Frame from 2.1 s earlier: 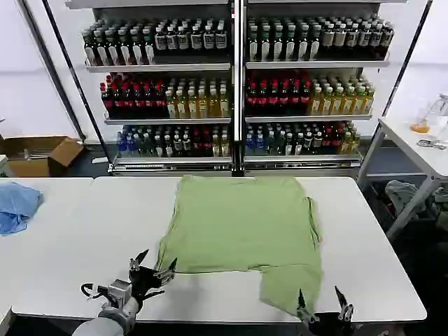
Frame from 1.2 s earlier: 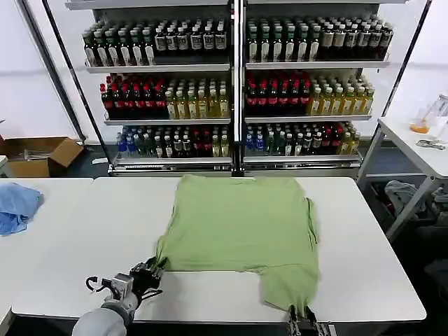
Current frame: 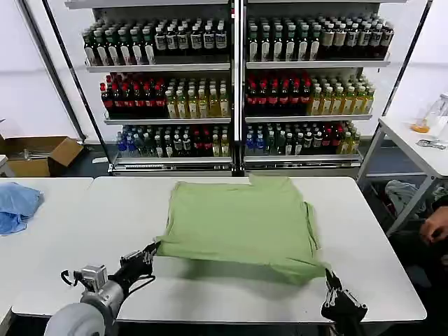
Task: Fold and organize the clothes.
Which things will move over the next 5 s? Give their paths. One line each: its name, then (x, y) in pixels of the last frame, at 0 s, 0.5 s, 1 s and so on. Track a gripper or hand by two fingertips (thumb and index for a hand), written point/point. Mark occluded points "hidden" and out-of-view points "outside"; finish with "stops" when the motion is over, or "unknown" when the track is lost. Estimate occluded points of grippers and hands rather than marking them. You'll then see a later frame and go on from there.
green polo shirt: (243, 225) (244, 220) (244, 217) (244, 217) (243, 217) (243, 217) (242, 218) (240, 225) (240, 241) (238, 249) (238, 249)
human hand: (435, 239)/(425, 242) (437, 249)/(439, 254) outside outside (442, 260)/(446, 267) (443, 254)/(446, 260) (444, 245)/(447, 251) outside outside outside (441, 261)/(446, 270)
robot's left gripper: (158, 243)/(159, 243) (165, 226)/(165, 226) (169, 221)/(176, 222) (161, 221)/(183, 225) (169, 231)/(170, 231) (173, 234)/(173, 234) (174, 237)/(174, 237) (170, 245)/(170, 245) (154, 263)/(177, 266) (140, 255)/(166, 260) (142, 227)/(166, 231)
robot's right gripper: (325, 260)/(325, 260) (320, 235)/(320, 235) (305, 228)/(322, 224) (300, 237)/(325, 232) (306, 251)/(328, 249) (310, 252)/(310, 252) (309, 254)/(309, 254) (316, 263)/(316, 263) (305, 283)/(332, 277) (312, 252)/(340, 247) (298, 216)/(322, 213)

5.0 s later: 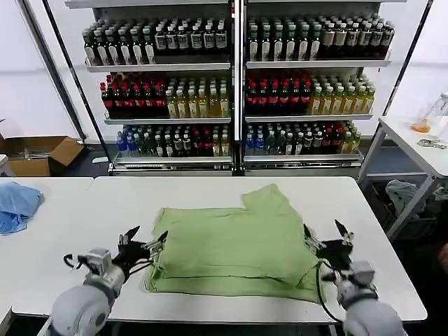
green polo shirt: (238, 249) (238, 249) (238, 249) (238, 249) (238, 249) (238, 250) (239, 250) (239, 253) (238, 260) (238, 265) (238, 265)
robot's left gripper: (142, 227)/(166, 231) (151, 210)/(172, 213) (157, 206)/(176, 208) (168, 208)/(168, 208) (169, 211)/(169, 211) (167, 210)/(167, 210) (165, 204)/(166, 204) (165, 210)/(165, 210) (162, 225)/(162, 225) (154, 235)/(175, 239) (148, 239)/(171, 242)
robot's right gripper: (298, 216)/(322, 213) (276, 200)/(297, 197) (270, 194)/(289, 192) (274, 197)/(275, 197) (274, 202)/(274, 202) (275, 198)/(275, 198) (280, 190)/(280, 190) (292, 201)/(292, 201) (302, 229)/(302, 229) (291, 242)/(315, 241) (293, 249)/(316, 247)

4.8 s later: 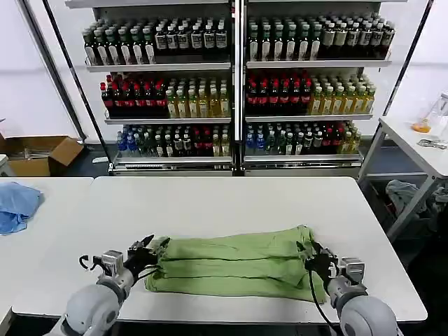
green polo shirt: (238, 265) (238, 265) (238, 265) (226, 266) (185, 263) (159, 259) (178, 261) (189, 262) stops
robot's left gripper: (150, 234)/(173, 238) (146, 248)/(170, 250) (161, 256)/(161, 256) (156, 258)/(156, 258) (102, 244)/(102, 244) (98, 214)/(99, 214) (167, 224)/(179, 217) (204, 238)/(221, 233) (174, 238)/(193, 235) (143, 245)/(164, 240) (160, 250)/(161, 250)
robot's right gripper: (293, 247)/(317, 245) (294, 250)/(318, 248) (295, 250)/(318, 247) (298, 247)/(322, 244) (299, 242)/(323, 240) (300, 239)/(324, 237) (300, 237)/(325, 235) (301, 236)/(325, 234) (301, 235)/(326, 233) (303, 235)/(328, 233) (305, 236)/(329, 234)

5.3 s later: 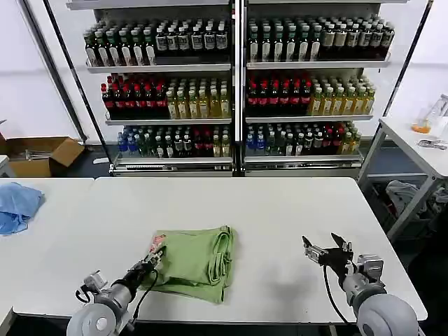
green polo shirt: (190, 263) (181, 261) (124, 246) (101, 235) (143, 239) (175, 243) (194, 244) (194, 244) (193, 244) (200, 239) (227, 227)
robot's left gripper: (161, 253)/(161, 252) (156, 247)/(157, 247) (94, 223)/(94, 222) (87, 200)/(88, 200) (179, 231)/(180, 231) (216, 227)/(238, 232) (197, 215)/(221, 218) (140, 219)/(165, 217) (120, 226)/(146, 223) stops
robot's right gripper: (304, 237)/(329, 235) (304, 238)/(329, 235) (301, 234)/(326, 231) (301, 231)/(326, 228) (305, 228)/(331, 226) (300, 226)/(325, 223) (270, 225)/(293, 223) (231, 225)/(251, 225) (224, 225)/(224, 225) (231, 222)/(231, 222) (261, 208)/(261, 208)

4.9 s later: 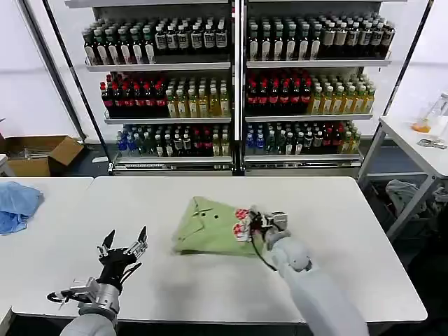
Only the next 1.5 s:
green polo shirt: (223, 229) (243, 220) stops
robot's left gripper: (117, 229)/(143, 226) (122, 229)/(148, 226) (127, 227)/(153, 225) (129, 224)/(156, 224)
robot's right gripper: (254, 212)/(254, 212) (259, 197)/(277, 191) (274, 193)/(295, 187) (291, 208)/(316, 204)

